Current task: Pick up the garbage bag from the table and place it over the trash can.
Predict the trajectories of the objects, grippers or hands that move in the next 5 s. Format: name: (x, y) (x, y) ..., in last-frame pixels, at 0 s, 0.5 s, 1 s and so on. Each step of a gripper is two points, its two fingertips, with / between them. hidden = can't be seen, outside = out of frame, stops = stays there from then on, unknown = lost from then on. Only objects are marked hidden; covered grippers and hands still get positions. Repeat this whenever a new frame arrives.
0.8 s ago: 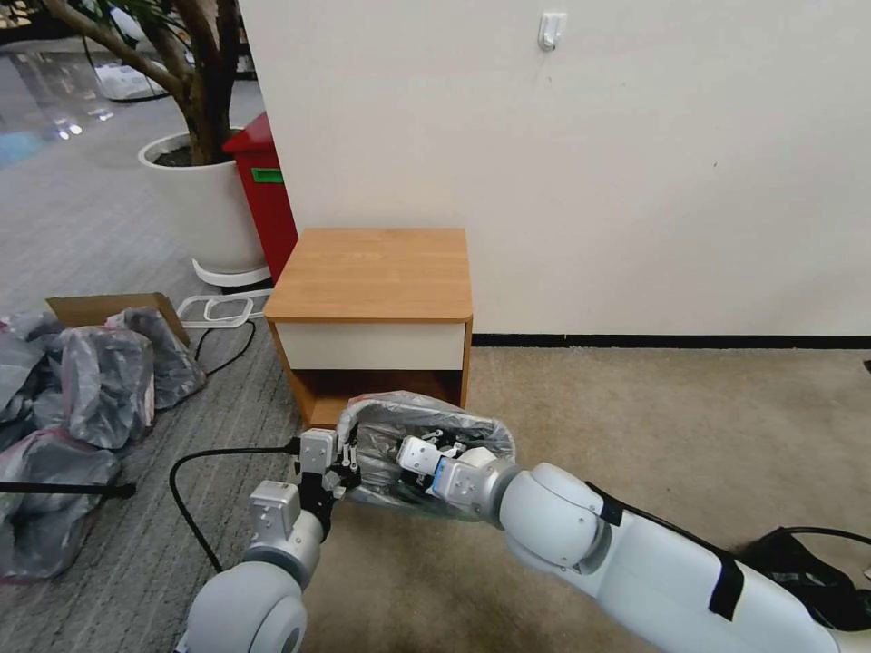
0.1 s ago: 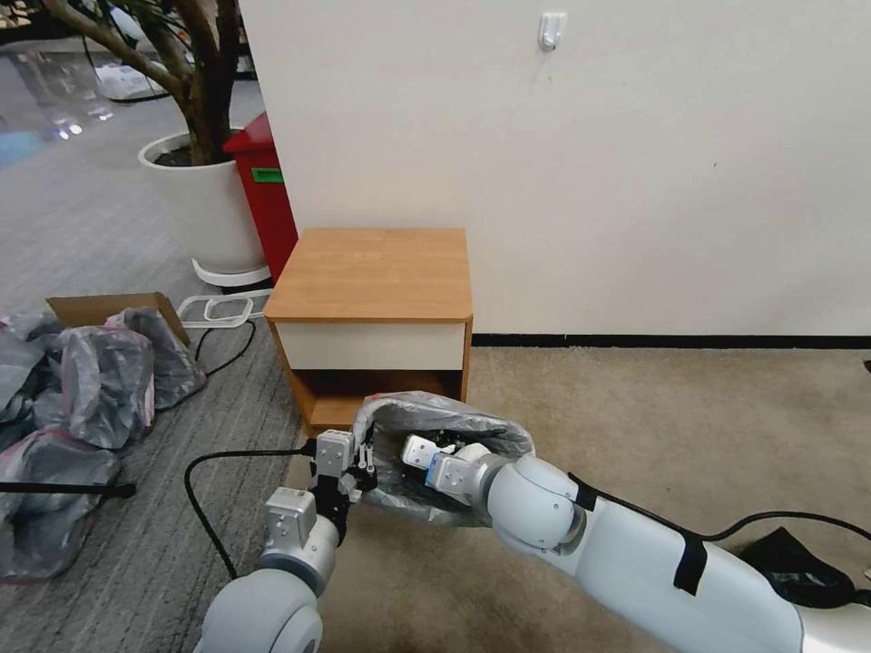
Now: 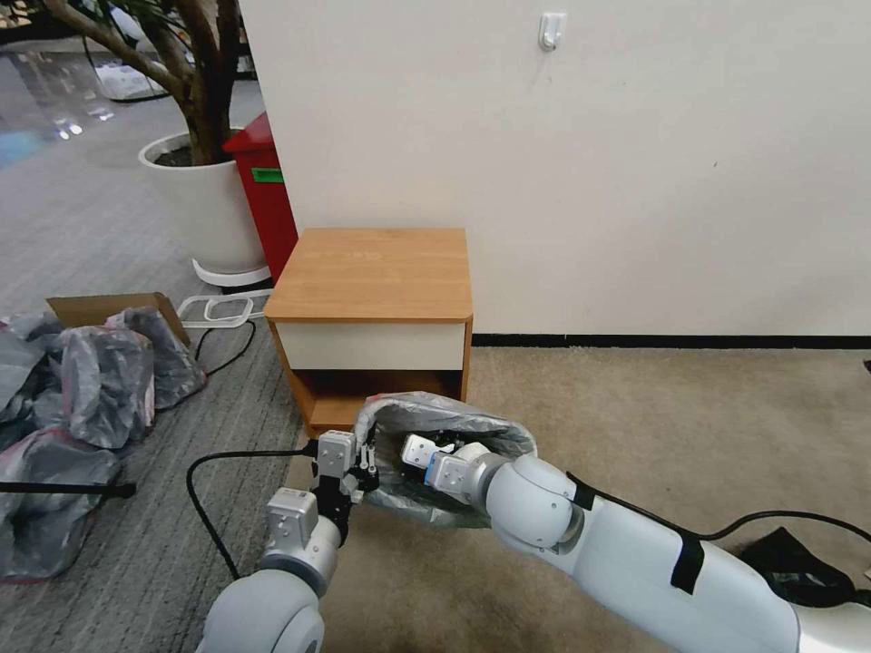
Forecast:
trash can with gray bag liner: (445, 463) (452, 468) (455, 472) (446, 471) (436, 470) (452, 497) (472, 528) (479, 539) (473, 542) stops
robot's left gripper: (373, 420)/(376, 420) (380, 421)/(383, 421) (386, 423)/(388, 423) (379, 423)/(381, 423) (368, 441)/(370, 441) (376, 474)/(378, 473) (399, 513)/(401, 513) (400, 525)/(402, 524) (401, 515)/(402, 515) (390, 522)/(392, 522) (369, 522)/(402, 517)
robot's right gripper: (409, 442)/(409, 442) (413, 440)/(413, 440) (417, 439)/(417, 439) (413, 444)/(413, 445) (408, 445)/(408, 446) (452, 417)/(444, 426) (607, 390)/(558, 402) (664, 399)/(593, 408) (657, 400)/(588, 410) (655, 404)/(586, 413) (661, 409)/(592, 418)

